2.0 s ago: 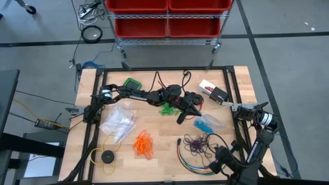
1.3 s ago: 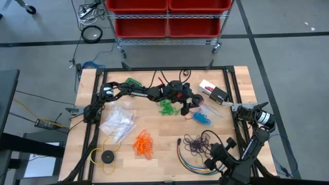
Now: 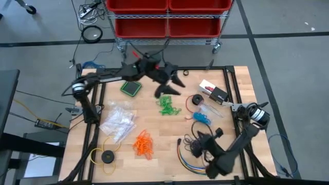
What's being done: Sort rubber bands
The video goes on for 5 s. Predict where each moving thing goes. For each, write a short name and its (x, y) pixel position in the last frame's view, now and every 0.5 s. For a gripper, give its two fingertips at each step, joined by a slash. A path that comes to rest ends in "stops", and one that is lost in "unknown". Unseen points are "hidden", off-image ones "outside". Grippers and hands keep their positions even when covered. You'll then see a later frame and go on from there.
robot's left gripper: (185, 88)/(180, 96) (163, 102)/(158, 109) (153, 116)/(149, 123) (144, 123)/(141, 130) (141, 120)/(139, 127) (140, 111)/(140, 118) (135, 119)/(134, 126) (123, 118)/(123, 125) (122, 120)/(123, 127) (126, 124)/(126, 125) (132, 124)/(132, 124)
robot's right gripper: (198, 131)/(198, 131) (208, 114)/(208, 114) (206, 109)/(206, 109) (206, 106)/(206, 106) (199, 102)/(199, 102) (176, 105)/(176, 105) (153, 122)/(153, 122) (154, 123)/(154, 123) stops

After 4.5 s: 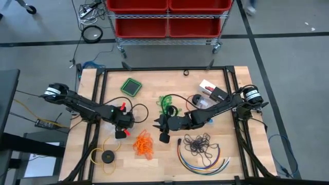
pile of clear zip bags: (119, 121) (121, 120) (123, 119) (123, 119) (123, 120) (124, 122) (125, 124) (126, 121) stops
single empty clear zip bag: (120, 119) (123, 118) (126, 118) (126, 118) (126, 120) (127, 123) (128, 124) (128, 120) (130, 118) (134, 118) (145, 114)
robot's left gripper: (126, 124)/(126, 125) (132, 124)/(132, 124) (128, 123)/(128, 123) (128, 123)/(128, 123) (129, 124)/(129, 124) (130, 123)/(130, 126) (130, 130)/(129, 133) (130, 130)/(129, 133) (128, 130)/(128, 131) (134, 127)/(134, 127) (148, 116)/(148, 116)

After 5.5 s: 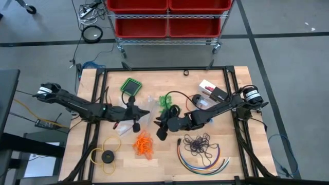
single empty clear zip bag: (147, 110) (147, 111) (147, 112) (148, 110) (153, 111) (159, 112) (166, 118) (169, 122) stops
robot's left gripper: (150, 112)/(150, 112) (150, 113)/(150, 113) (150, 115)/(150, 115) (149, 116)/(149, 116) (147, 121)/(147, 121) (148, 121)/(148, 125) (152, 118)/(152, 125) (157, 111)/(155, 120) (164, 118)/(161, 126) (162, 126)/(162, 126) (164, 124)/(164, 124)
robot's right gripper: (154, 121)/(156, 119) (153, 118)/(155, 115) (152, 116)/(154, 114) (156, 117)/(156, 117) (164, 113)/(164, 113) (165, 116)/(165, 116) (170, 126)/(170, 126) (172, 130)/(172, 130) (172, 130)/(172, 130) (172, 128)/(173, 126) (175, 127)/(176, 125)

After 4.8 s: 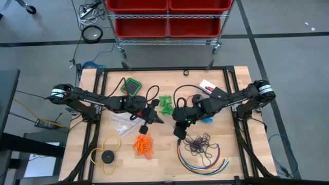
robot's left gripper: (164, 123)/(164, 123) (161, 122)/(161, 122) (159, 121)/(159, 121) (158, 119)/(158, 119) (157, 121)/(157, 121) (161, 122)/(161, 123) (167, 123)/(166, 126) (167, 118)/(165, 130) (159, 113)/(157, 125) (155, 106)/(155, 116) (159, 108)/(158, 116)
robot's right gripper: (174, 128)/(175, 126) (176, 126)/(177, 124) (174, 127)/(174, 126) (175, 126)/(176, 125) (175, 123)/(175, 123) (169, 122)/(169, 122) (165, 120)/(165, 120) (169, 119)/(169, 119) (173, 110)/(173, 110) (177, 113)/(177, 113) (180, 119)/(180, 119)

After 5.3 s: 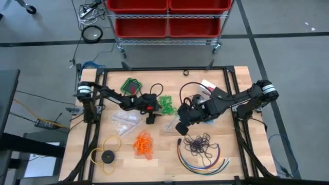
single empty clear zip bag: (172, 123) (171, 123) (170, 123) (169, 121) (168, 117) (168, 118) (167, 119) (167, 119) (167, 119) stops
robot's left gripper: (162, 108)/(161, 115) (160, 111)/(159, 111) (162, 109)/(162, 109) (167, 119)/(167, 119) (168, 115)/(168, 117) (168, 109)/(167, 116) (166, 126)/(162, 132) (164, 121)/(163, 123) (162, 122)/(162, 122) stops
robot's right gripper: (180, 120)/(180, 120) (181, 121)/(181, 121) (180, 120)/(180, 120) (175, 118)/(175, 118) (174, 117)/(174, 117) (173, 117)/(173, 117) (172, 117)/(172, 117) (171, 117)/(171, 117) (172, 117)/(172, 116) (171, 120)/(173, 116) (168, 125)/(168, 120)

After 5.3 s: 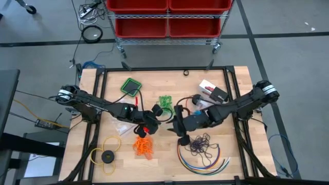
single empty clear zip bag: (166, 122) (166, 124) (166, 126) (167, 127) (168, 125) (169, 121) (169, 117) (170, 115) (173, 116) stops
robot's left gripper: (160, 124)/(160, 124) (160, 125)/(160, 125) (159, 125)/(159, 125) (161, 123)/(161, 123) (162, 120)/(161, 122) (168, 115)/(165, 122) (156, 104)/(156, 111) (164, 103)/(165, 110) (159, 93)/(161, 99) (156, 99)/(157, 105) (157, 102)/(157, 103)
robot's right gripper: (167, 129)/(166, 123) (169, 126)/(167, 122) (171, 126)/(170, 123) (171, 123)/(171, 122) (176, 121)/(176, 121) (176, 120)/(176, 120) (180, 120)/(180, 120) (180, 120)/(180, 120) (183, 121)/(183, 121) stops

